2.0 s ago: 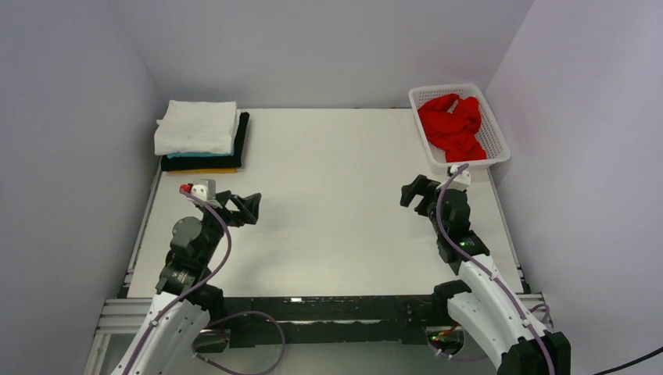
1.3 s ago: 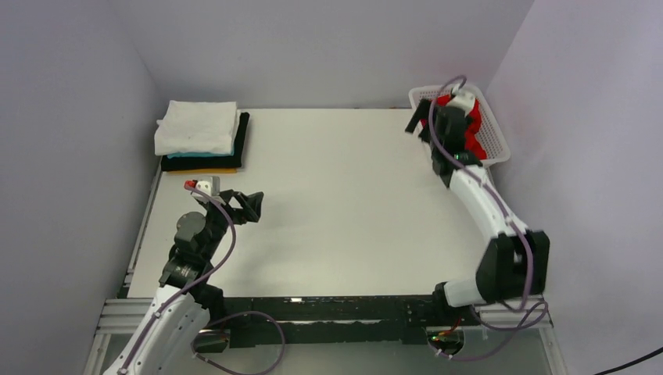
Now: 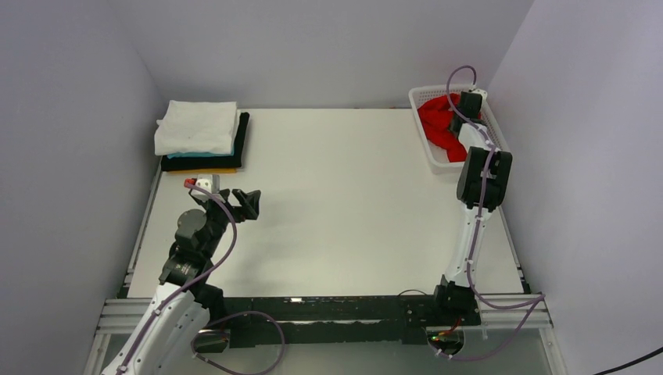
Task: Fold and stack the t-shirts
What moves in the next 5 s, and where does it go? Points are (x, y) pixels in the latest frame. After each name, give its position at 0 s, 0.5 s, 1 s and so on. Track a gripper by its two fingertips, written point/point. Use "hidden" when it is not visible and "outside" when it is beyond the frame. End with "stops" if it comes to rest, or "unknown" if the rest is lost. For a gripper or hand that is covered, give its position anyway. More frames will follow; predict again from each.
red t-shirt: (451, 125) (449, 99) (380, 113) (323, 193) (325, 200) (327, 205) (327, 205) (327, 206) (327, 205) (330, 196) (322, 162)
robot's left gripper: (230, 189)/(258, 190) (228, 189)/(257, 189) (227, 195)/(255, 192) (230, 203)/(256, 196) (249, 222)/(274, 215) (271, 237)/(297, 235) (292, 237)/(292, 237) (290, 240)/(290, 240) (294, 238)/(294, 238) (269, 214)/(269, 214) (244, 149)/(244, 149)
robot's right gripper: (458, 129)/(459, 129) (472, 77)/(472, 77) (397, 52)/(397, 52) (330, 156)/(352, 154) (368, 175)/(395, 175) (378, 183)/(407, 184) (378, 190)/(406, 192) (367, 216)/(387, 219) (353, 217)/(360, 217) (398, 210)/(398, 210) (416, 142)/(417, 142)

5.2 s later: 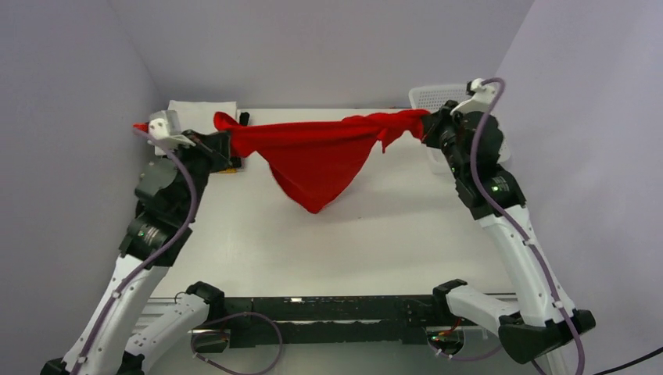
red t-shirt: (319, 151) (293, 150) (315, 120) (335, 106) (328, 177) (326, 195) (329, 193) (332, 190) (330, 194) stops
robot's left gripper: (226, 129)/(226, 129) (187, 90)/(187, 90) (240, 44)/(240, 44) (248, 106)/(248, 106) (245, 217)/(270, 207) (271, 211)/(295, 203) (270, 207)/(291, 197) (268, 205)/(289, 194) (262, 213)/(285, 203) (253, 214)/(276, 202) (255, 177)/(279, 167)
robot's right gripper: (426, 116)/(426, 116) (451, 77)/(451, 77) (428, 45)/(428, 45) (434, 115)/(435, 115) (396, 211)/(422, 222) (348, 209)/(374, 211) (392, 194)/(417, 205) (398, 191)/(425, 200) (366, 237)/(392, 241) (359, 249)/(386, 250) (371, 154)/(397, 162)

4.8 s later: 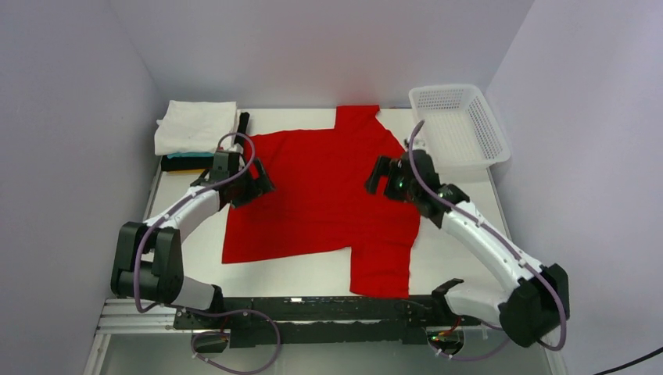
red t-shirt: (328, 197) (328, 197) (335, 192) stops
robot's left gripper: (251, 200)/(275, 188) (260, 173)/(283, 164) (270, 165)/(292, 156) (273, 162)/(296, 155) (245, 201)/(271, 190) (229, 248)/(252, 232) (233, 247)/(247, 237) (242, 235)/(242, 235) stops
robot's right gripper: (366, 184)/(394, 190) (362, 160)/(388, 164) (374, 156)/(397, 163) (374, 153)/(398, 158) (373, 169)/(402, 171) (384, 186)/(413, 190) (385, 190)/(415, 195) (388, 194)/(418, 199) (379, 246)/(406, 244) (379, 278)/(402, 277) (391, 285)/(394, 285)

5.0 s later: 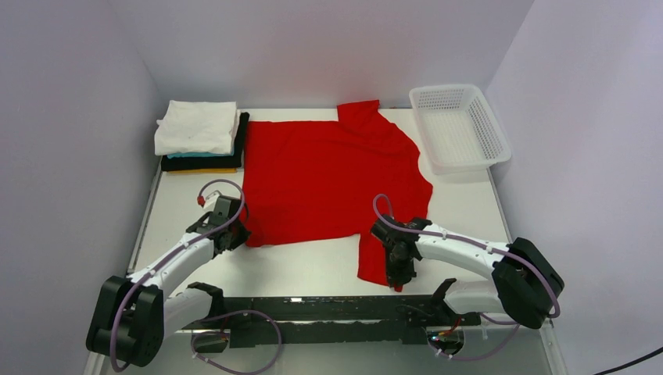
red t-shirt: (338, 186) (335, 193) (335, 193) (334, 187) (333, 178) (333, 175) (333, 174) (333, 174) (333, 175) (343, 200) (342, 215)
robot's left gripper: (244, 237)/(244, 237) (239, 243)/(239, 243) (238, 245)/(238, 245) (235, 220)/(235, 220) (234, 208)/(234, 208) (233, 202)/(233, 202) (227, 203)/(246, 183) (248, 190)/(269, 174) (274, 196)/(295, 185) (278, 224)/(301, 214) (277, 251)/(299, 239)
robot's right gripper: (391, 284)/(395, 284) (381, 303)/(382, 303) (378, 284)/(379, 284) (379, 222)/(379, 223) (387, 189)/(387, 189) (387, 173)/(388, 173) (381, 155)/(397, 155) (369, 174)/(395, 176) (365, 188)/(390, 191) (376, 216)/(401, 222) (380, 233)/(406, 239)

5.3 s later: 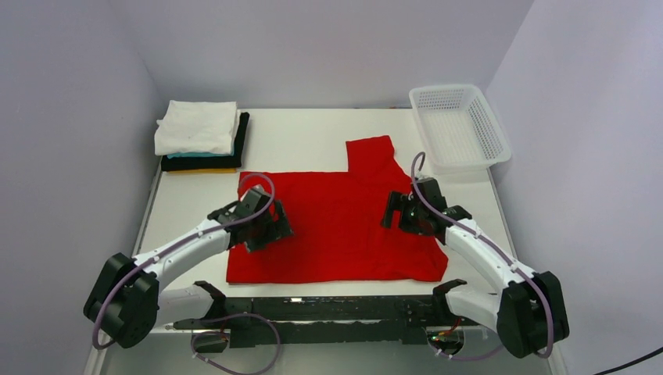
robot's left gripper: (266, 245)/(292, 233) (233, 188)/(259, 175) (230, 182)/(250, 172) (238, 180)/(254, 172) (248, 178)/(254, 175) (250, 177)/(250, 177) (250, 178)/(250, 178) (249, 179)/(249, 179) (249, 179)/(249, 179) (248, 178)/(248, 178) (251, 185)/(251, 185)
robot's right gripper: (382, 222)/(410, 228) (382, 183)/(409, 190) (381, 188)/(409, 193) (381, 188)/(409, 193) (382, 188)/(410, 193) (381, 177)/(409, 184) (363, 130)/(390, 134) (357, 136)/(380, 137) (365, 140)/(374, 140) (368, 149)/(368, 149) (373, 152)/(374, 152)

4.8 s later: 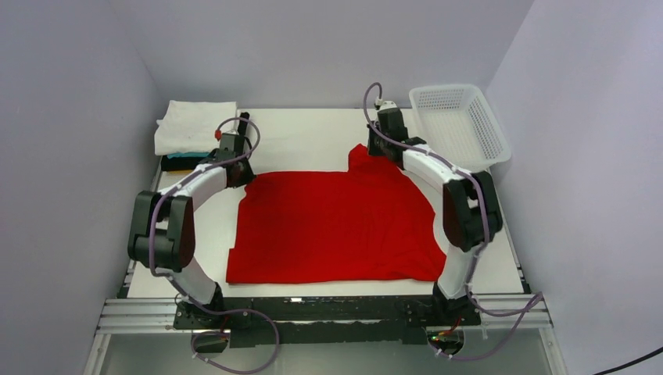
red t-shirt: (340, 223) (338, 230) (337, 239) (338, 240) (338, 241) (338, 241) (338, 241) (336, 237) (330, 218) (324, 195) (328, 193)
robot's left gripper: (249, 180)/(249, 180) (250, 193)/(250, 193) (248, 214)/(248, 214) (247, 217)/(247, 217) (246, 229)/(249, 227) (224, 227)/(246, 210) (264, 216)/(289, 208) (258, 239)/(284, 232) (267, 232)/(291, 225) (290, 235)/(315, 231) (309, 261)/(331, 267)
robot's right gripper: (370, 147)/(370, 147) (376, 169)/(376, 169) (397, 196)/(398, 196) (404, 206)/(404, 206) (402, 222)/(403, 222) (389, 237)/(418, 240) (374, 227)/(402, 233) (373, 236)/(400, 245) (367, 184)/(389, 198) (341, 135)/(360, 146) (331, 130)/(350, 139)

